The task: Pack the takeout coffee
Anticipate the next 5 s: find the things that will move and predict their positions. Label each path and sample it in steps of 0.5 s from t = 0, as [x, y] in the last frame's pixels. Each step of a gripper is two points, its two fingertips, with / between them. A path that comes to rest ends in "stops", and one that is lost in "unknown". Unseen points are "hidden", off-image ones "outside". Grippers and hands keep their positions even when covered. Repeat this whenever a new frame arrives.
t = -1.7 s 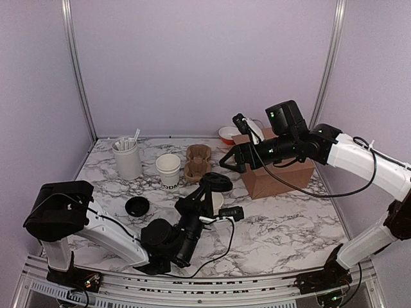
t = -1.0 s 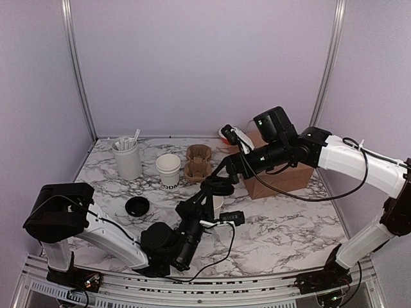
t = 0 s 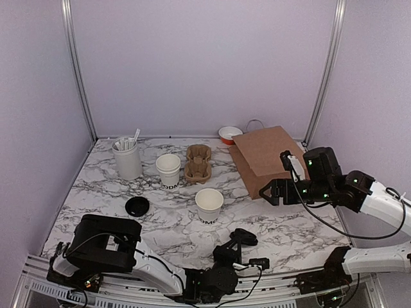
black plastic cup lid: [244, 237] [240, 245] [236, 252] [233, 255] [231, 256] [230, 256] [230, 256] [233, 252] [243, 222] [232, 199] [211, 184]
robot's left gripper: [238, 239]/[238, 240] [232, 239]/[233, 247] [214, 231]/[224, 249] [189, 223]/[207, 239] [161, 175]/[182, 174] [155, 165]/[174, 160] [158, 165]/[176, 160] [158, 165]/[176, 160] [159, 167]/[177, 161] [164, 175]/[181, 170] [158, 181]/[175, 176]
robot's right gripper: [260, 192]/[280, 192] [259, 196]/[278, 195] [249, 213]/[269, 210] [237, 234]/[257, 225] [224, 253]/[246, 242] [220, 256]/[242, 246] [221, 259]/[241, 250] [224, 256]/[242, 247] [239, 225]/[257, 219] [220, 186]/[239, 179] [204, 187]/[221, 179]

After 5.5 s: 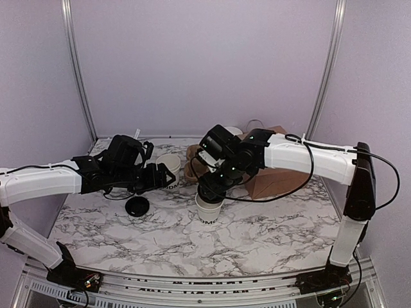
robot's right gripper: [203, 194]/[220, 185] [201, 197]/[217, 187] [200, 199]/[216, 189] [200, 202]/[216, 191] [201, 202]/[218, 192] [201, 200]/[218, 190] [202, 200]/[218, 190] [202, 198]/[219, 188] [203, 196]/[220, 186] [203, 196]/[220, 186] [204, 199]/[221, 190]

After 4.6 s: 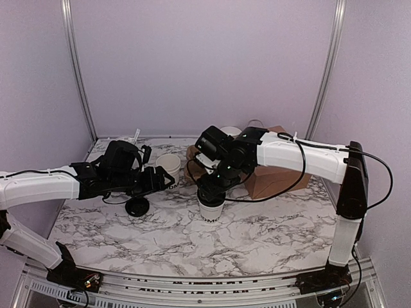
robot's left gripper: [157, 186]/[174, 181] [157, 186]/[174, 181] [159, 187]/[175, 181] [163, 189]/[179, 183] [166, 195]/[183, 190] [170, 194]/[186, 189] [183, 189]/[202, 186] [187, 192]/[207, 191] [187, 193]/[207, 192] stops
robot's right gripper: [203, 196]/[220, 187] [204, 199]/[221, 190] [202, 200]/[222, 189] [202, 201]/[223, 189] [202, 200]/[223, 188] [201, 198]/[223, 186] [226, 188]/[246, 183] [228, 190]/[243, 190] [227, 191]/[241, 193] [227, 195]/[241, 196] [228, 196]/[242, 197]

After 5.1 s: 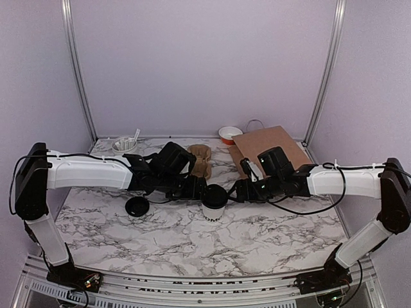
robot's left gripper: [189, 195]/[209, 194] [189, 195]/[209, 194] [189, 195]/[209, 195] [189, 195]/[209, 195] [190, 195]/[210, 195] [185, 183]/[204, 181] [185, 192]/[200, 190] [186, 193]/[200, 191] [186, 194]/[200, 192] stops
robot's right gripper: [228, 196]/[242, 197] [227, 184]/[242, 186] [223, 188]/[238, 190] [224, 190]/[238, 191] [226, 185]/[240, 186] [219, 182]/[234, 182] [217, 187]/[230, 185] [220, 190]/[228, 189] [220, 190]/[225, 190] stops

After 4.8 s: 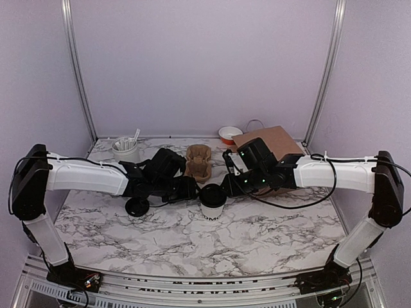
black plastic cup lid: [213, 195] [213, 196] [209, 203] [212, 204] [215, 205] [216, 206] [216, 207] [218, 206] [220, 206] [218, 204] [213, 200]
white paper coffee cup: [212, 204] [212, 205] [214, 208] [215, 211] [216, 213] [216, 215] [216, 215] [218, 215] [219, 215] [218, 213] [213, 209]
robot's left gripper: [187, 197]/[201, 194] [186, 197]/[200, 195] [183, 204]/[197, 203] [185, 200]/[200, 199] [190, 196]/[205, 195] [187, 202]/[201, 201] [191, 212]/[205, 213] [192, 213]/[207, 214] [196, 213]/[211, 214] [196, 214]/[211, 214] [194, 211]/[209, 210]
robot's right gripper: [219, 191]/[224, 190] [219, 190]/[224, 190] [216, 184]/[222, 183] [223, 191]/[230, 190] [228, 198]/[235, 197] [228, 198]/[236, 197] [225, 197]/[234, 195] [226, 198]/[236, 195] [224, 200]/[234, 197] [224, 203]/[233, 201] [219, 205]/[227, 205]

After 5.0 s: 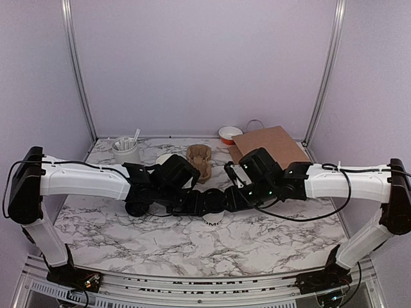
robot's left gripper: [194, 211]/[209, 210] [192, 208]/[206, 208] [187, 199]/[201, 197] [192, 188]/[205, 187] [196, 186]/[207, 186] [193, 187]/[204, 187] [196, 189]/[204, 190] [200, 194]/[208, 194] [203, 202]/[211, 202] [198, 199]/[207, 200] [192, 195]/[200, 194]
robot's right gripper: [219, 205]/[227, 205] [218, 204]/[227, 204] [219, 195]/[230, 193] [220, 195]/[228, 194] [215, 192]/[222, 190] [207, 188]/[215, 186] [214, 182]/[223, 180] [228, 201]/[235, 200] [230, 197]/[237, 197] [231, 196]/[238, 196] [230, 200]/[237, 201]

